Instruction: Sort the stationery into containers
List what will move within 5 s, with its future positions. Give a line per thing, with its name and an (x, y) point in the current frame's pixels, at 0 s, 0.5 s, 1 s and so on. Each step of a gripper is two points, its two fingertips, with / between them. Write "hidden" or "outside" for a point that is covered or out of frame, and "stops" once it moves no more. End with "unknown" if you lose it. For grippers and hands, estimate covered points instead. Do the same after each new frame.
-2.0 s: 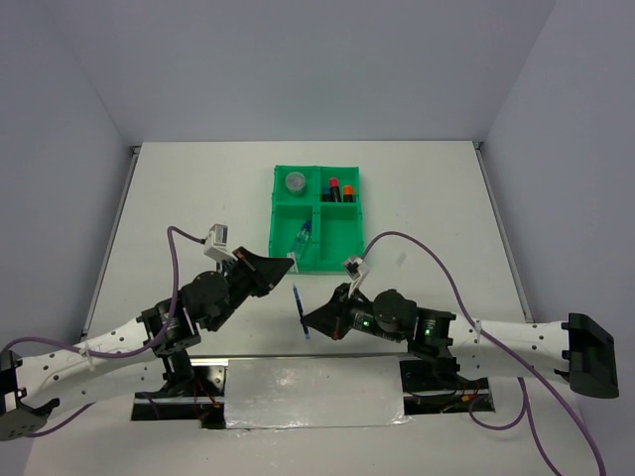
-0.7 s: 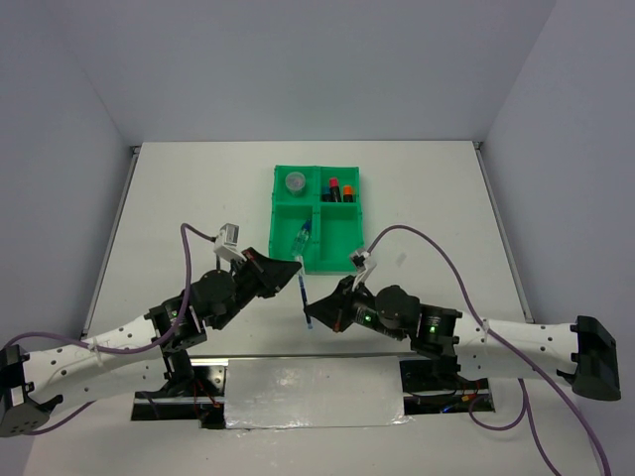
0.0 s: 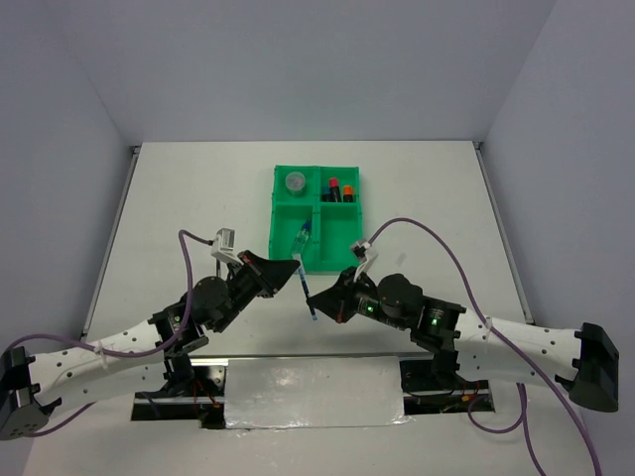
blue pen: (308, 293) (309, 288) (309, 286) (305, 281) (342, 322) hidden hidden hidden (440, 227) (444, 214) (448, 202)
clear pen cap: (298, 263) (299, 260) (300, 258) (310, 232) (344, 155) (349, 155) stops
robot's left gripper: (297, 262)/(297, 262) (298, 260)/(298, 260) (299, 258)/(299, 258) (299, 255)/(300, 255) (306, 289)/(306, 289) (283, 298)/(284, 298) (273, 301)/(273, 301) (253, 300)/(265, 298) (215, 285)/(251, 279) (204, 274)/(243, 272) (212, 278)/(251, 279)
robot's right gripper: (309, 296)/(309, 296) (312, 291)/(312, 291) (310, 289)/(310, 289) (307, 286)/(307, 286) (303, 248)/(303, 248) (327, 235)/(327, 235) (356, 233)/(356, 233) (376, 232)/(393, 231) (403, 197)/(433, 210) (423, 142)/(446, 162) (451, 180)/(473, 198)

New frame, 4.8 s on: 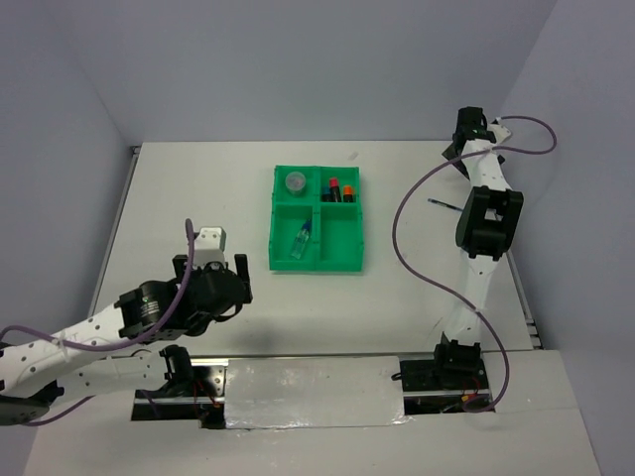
blue pen: (446, 205) (450, 198) (452, 191) (452, 191) (444, 204) (434, 221) hidden hidden hidden hidden hidden
robot's left gripper: (209, 276)/(248, 276) (210, 279)/(248, 279) (207, 282)/(244, 282) (217, 283)/(253, 285) (218, 284)/(254, 287) (217, 284)/(252, 287) (209, 281)/(246, 280) (214, 276)/(251, 275) (219, 278)/(255, 277) (220, 282)/(255, 282) (231, 277)/(268, 280)
robot's right gripper: (456, 162)/(477, 182) (443, 193)/(466, 210) (444, 171)/(467, 191) (431, 170)/(456, 184) (422, 182)/(446, 196) (408, 180)/(433, 194) (362, 137)/(387, 151) (352, 155)/(372, 165) (355, 151)/(368, 162) (352, 151)/(359, 159) (354, 151)/(362, 161)

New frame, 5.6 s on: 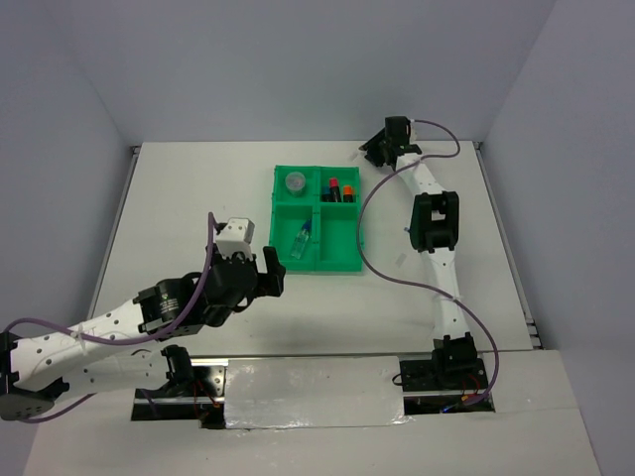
clear pen cap: (353, 156) (353, 156) (353, 156) (353, 156) (352, 157) (352, 160) (352, 160) (352, 160) (354, 163) (375, 171) (385, 175)
robot's left gripper: (247, 264)/(284, 267) (242, 263)/(279, 265) (238, 261)/(275, 263) (230, 262)/(267, 263) (223, 265)/(260, 266) (221, 268)/(258, 268) (222, 268)/(259, 268) (223, 270)/(259, 271) (224, 270)/(260, 271) (219, 273)/(255, 274) (220, 276)/(255, 277)
robot's right gripper: (360, 148)/(366, 156) (355, 146)/(360, 154) (354, 148)/(358, 155) (354, 152)/(356, 155) (358, 156)/(360, 159) (367, 166)/(370, 169) (352, 139)/(359, 147) (343, 145)/(349, 154) (349, 157)/(355, 166) (369, 165)/(375, 174) (395, 187)/(401, 196)

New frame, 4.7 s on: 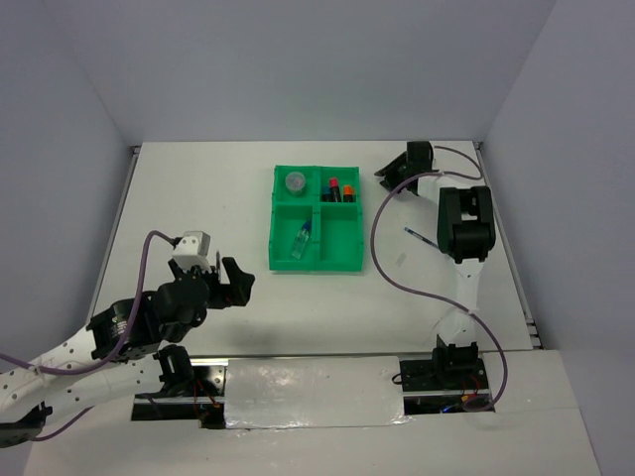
clear pen cap: (384, 175) (385, 176) (385, 176) (385, 176) (385, 176) (385, 176) (397, 190) (430, 207) (455, 227) (449, 236) (449, 249)
robot's left gripper: (219, 274)/(254, 275) (221, 277)/(255, 278) (230, 283)/(263, 288) (236, 285)/(270, 293) (237, 286)/(271, 294) (237, 286)/(270, 295) (241, 284)/(274, 294) (320, 237)/(347, 259) (394, 197)/(403, 229) (414, 203)/(419, 232) (428, 215)/(433, 244)
robot's right gripper: (378, 173)/(384, 182) (396, 175)/(404, 185) (382, 142)/(403, 148) (379, 166)/(398, 165) (380, 177)/(391, 176) (385, 179)/(387, 178) (396, 192)/(399, 192) (435, 200)/(439, 201) (454, 226)/(457, 227) (446, 235)/(449, 236) (446, 248)/(449, 248)

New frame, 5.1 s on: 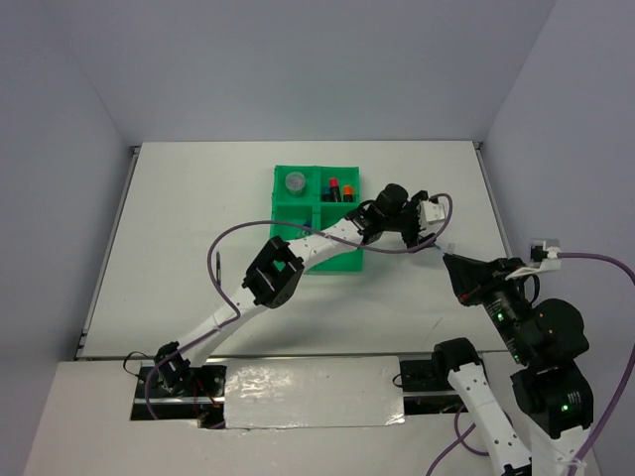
blue pen: (423, 238) (423, 238) (423, 238) (423, 240) (425, 246) (424, 251) (424, 255) (421, 252) (411, 225) (380, 198) (312, 236)
clear pen cap: (449, 251) (452, 257) (462, 262) (465, 262) (465, 264) (467, 267) (468, 268) (466, 266) (463, 254) (456, 230) (427, 225)
robot's left gripper: (428, 215)/(434, 245) (428, 217)/(435, 245) (424, 221)/(439, 241) (417, 226)/(435, 244) (415, 240)/(430, 261) (418, 247)/(428, 263) (423, 255)/(425, 259) (422, 249)/(424, 252) (416, 220)/(419, 223) (372, 192)/(375, 194) (295, 254)/(299, 256)
robot's right gripper: (446, 250)/(449, 250) (450, 255)/(453, 255) (459, 259)/(462, 259) (461, 260)/(465, 260) (460, 263)/(464, 262) (463, 264)/(466, 264) (464, 265)/(467, 265) (463, 266)/(467, 265) (460, 252)/(464, 252) (451, 220)/(454, 220) (440, 219)/(444, 220)

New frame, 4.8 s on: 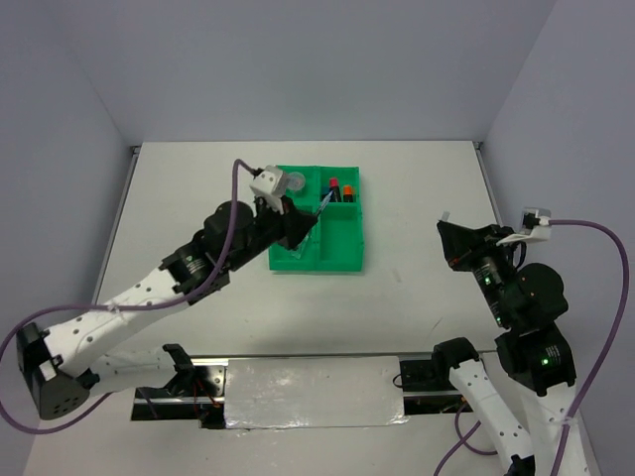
blue pen: (317, 213) (303, 275) (303, 283) (298, 275) (302, 277) (306, 275) (310, 276) (309, 276) (308, 275) (308, 275) (313, 272)
clear pen cap: (443, 219) (398, 235) (357, 241) (340, 235) (332, 230) (327, 228) (324, 231) (324, 235) (323, 237) stops
robot's left gripper: (313, 216)/(317, 218) (293, 287)/(296, 289) (304, 284)/(305, 287) (292, 272)/(293, 275) (301, 274)/(302, 277) (304, 273)/(305, 276) (307, 274)/(308, 277) (306, 274)/(307, 277) (305, 274)/(306, 277) (304, 272)/(305, 274) (310, 270)/(311, 274)
robot's right gripper: (440, 218)/(443, 219) (401, 231)/(404, 232) (354, 242)/(355, 241) (339, 234)/(340, 232) (332, 228)/(332, 227) (326, 226)/(327, 225) (322, 231)/(323, 230) (324, 236)/(325, 235) (323, 238)/(324, 236) stops

